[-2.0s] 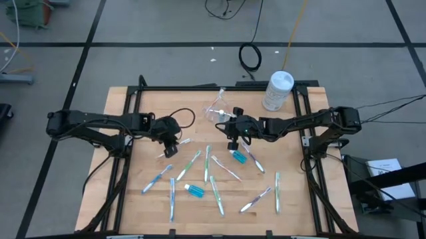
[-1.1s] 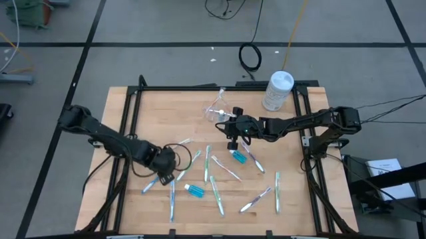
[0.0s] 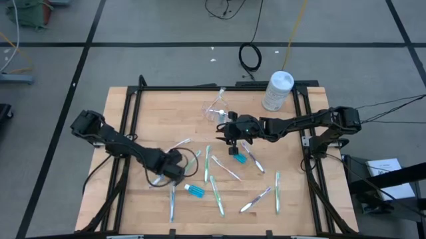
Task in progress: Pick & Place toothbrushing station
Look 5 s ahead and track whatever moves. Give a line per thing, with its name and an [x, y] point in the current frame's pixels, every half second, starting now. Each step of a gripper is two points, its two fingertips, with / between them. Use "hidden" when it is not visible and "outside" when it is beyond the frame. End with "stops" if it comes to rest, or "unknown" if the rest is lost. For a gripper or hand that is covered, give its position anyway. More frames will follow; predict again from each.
blue and white toothbrush: [162, 176] [177, 129] [207, 109] [210, 100] [210, 104] [207, 104] stops
robot's left gripper: [172, 167]/[173, 167] [181, 114]/[181, 114] [213, 97]/[213, 97] [213, 89]/[214, 89] [212, 95]/[214, 96] [202, 94]/[206, 96] [191, 109]/[195, 113] [193, 111]/[196, 115] [200, 105]/[203, 109] [204, 100]/[206, 104] [210, 100]/[212, 105]
robot's right gripper: [216, 137]/[216, 132] [216, 137]/[216, 132] [220, 139]/[220, 135] [224, 141]/[224, 137] [225, 142]/[225, 137] [225, 142]/[225, 137] [229, 145]/[230, 140] [243, 142]/[246, 139] [244, 147]/[247, 144] [246, 156]/[248, 152] [247, 155]/[249, 152]

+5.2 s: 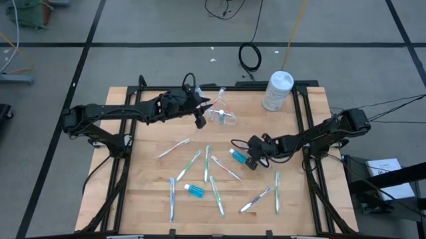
purple and white toothbrush: [258, 155] [246, 144] [239, 132] [234, 122] [230, 114] [228, 107] stops
robot's left gripper: [210, 100]/[212, 104] [205, 107]/[207, 112] [189, 111]/[191, 116] [187, 113]/[190, 118] [188, 115]/[190, 119] [188, 115]/[190, 119] [187, 115]/[189, 120] [187, 116]/[189, 121] [187, 117]/[189, 122] [184, 123]/[187, 127] [187, 151]/[189, 155]
robot's right gripper: [248, 152]/[248, 151] [239, 140]/[239, 140] [231, 126]/[231, 126] [226, 102]/[226, 102] [224, 101]/[224, 101] [227, 101]/[227, 101] [229, 103]/[229, 103] [229, 105]/[231, 103] [238, 119]/[241, 115] [241, 129]/[243, 125] [241, 130]/[243, 127]

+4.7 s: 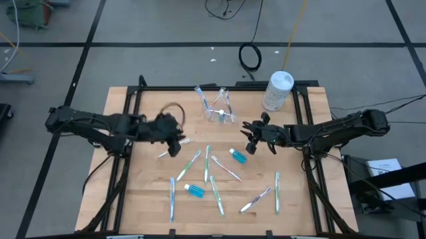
green and white toothbrush: [188, 165] [188, 165] [189, 165] [189, 164] [190, 163] [190, 163] [190, 162] [196, 144] [204, 116] [213, 95] [214, 97]
robot's left gripper: [184, 133]/[186, 137] [187, 155]/[190, 159] [195, 157]/[198, 160] [193, 154]/[197, 157] [193, 150]/[196, 153] [194, 152]/[197, 155] [194, 150]/[196, 152] [203, 142]/[203, 143] [208, 110]/[209, 110] [219, 83]/[220, 83] [216, 88]/[216, 89]

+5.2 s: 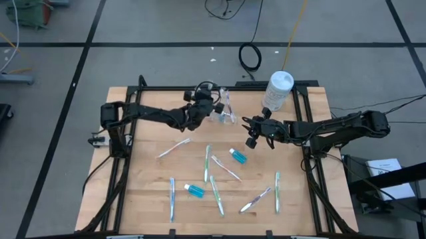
robot's left gripper: [209, 89]/[210, 90] [208, 95]/[209, 95] [206, 101]/[207, 102] [206, 104]/[207, 105] [203, 99]/[204, 100] [203, 103]/[207, 106] [197, 107]/[202, 112] [191, 117]/[195, 122] [194, 116]/[198, 121] [199, 110]/[202, 116] [200, 107]/[204, 113]
robot's right gripper: [242, 124]/[244, 121] [242, 124]/[244, 121] [242, 124]/[243, 120] [241, 123]/[243, 119] [241, 123]/[243, 120] [241, 123]/[243, 120] [240, 125]/[242, 122] [233, 142]/[234, 138] [233, 156]/[232, 152] [247, 179]/[247, 176] [271, 194]/[273, 193]

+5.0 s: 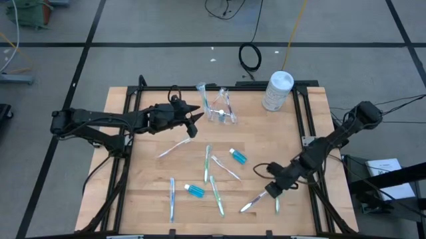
green and white toothbrush: [278, 193] [277, 193] [277, 193] [276, 193] [276, 192] [271, 187] [257, 159] [240, 122] [232, 110] [231, 108] [231, 107]
robot's right gripper: [271, 194]/[273, 193] [276, 181]/[279, 179] [278, 182]/[281, 181] [275, 182]/[278, 181] [276, 181]/[277, 181] [271, 178]/[271, 178] [259, 145]/[259, 145] [243, 108]/[243, 108] [234, 100]/[234, 100] [234, 106]/[234, 106] [233, 109]/[235, 108]

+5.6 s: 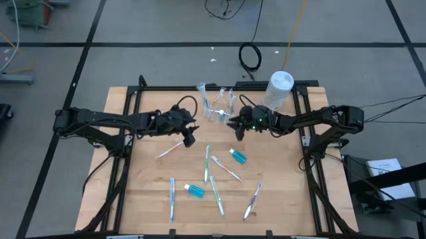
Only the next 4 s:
pink and white toothbrush: [174, 148] [174, 148] [174, 148] [175, 147] [178, 145] [198, 124] [203, 112] [209, 100] [210, 104]
robot's left gripper: [196, 121]/[199, 127] [189, 137]/[192, 142] [180, 140]/[183, 145] [180, 141]/[182, 147] [185, 142]/[185, 143] [208, 131]/[208, 131] [210, 88]/[210, 89] [211, 90]/[211, 90] [213, 96]/[213, 97]
robot's right gripper: [226, 124]/[228, 120] [225, 135]/[225, 131] stops

